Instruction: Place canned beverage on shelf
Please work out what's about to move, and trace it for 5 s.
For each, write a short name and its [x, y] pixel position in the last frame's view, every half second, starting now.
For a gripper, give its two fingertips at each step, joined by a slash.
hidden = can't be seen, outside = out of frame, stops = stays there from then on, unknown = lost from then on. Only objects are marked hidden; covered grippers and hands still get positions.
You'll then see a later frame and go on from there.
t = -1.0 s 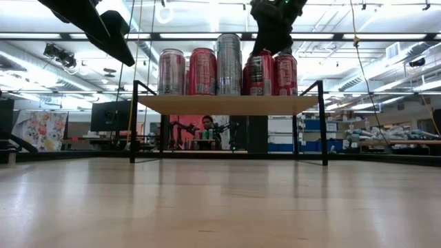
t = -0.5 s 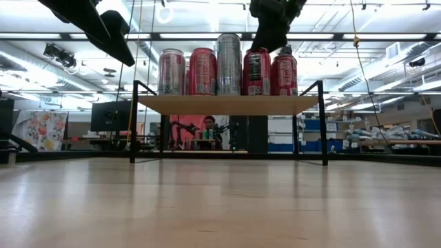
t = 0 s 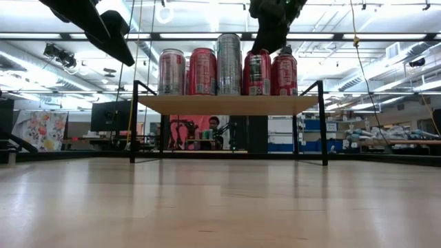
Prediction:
robot's left gripper: [132, 63]/[105, 38] [149, 38]/[132, 18] [146, 22]/outside [130, 45]/[119, 24] [118, 48]/[103, 27] [112, 73]/[93, 63] [103, 83]/[68, 67] [102, 89]/[72, 65] stops
robot's right gripper: [252, 52]/[256, 60] [253, 37]/[258, 45] [263, 5]/[268, 17] [287, 2]/[290, 19] [317, 13]/[311, 35] [326, 26]/[319, 52] [327, 28]/[319, 57] stops

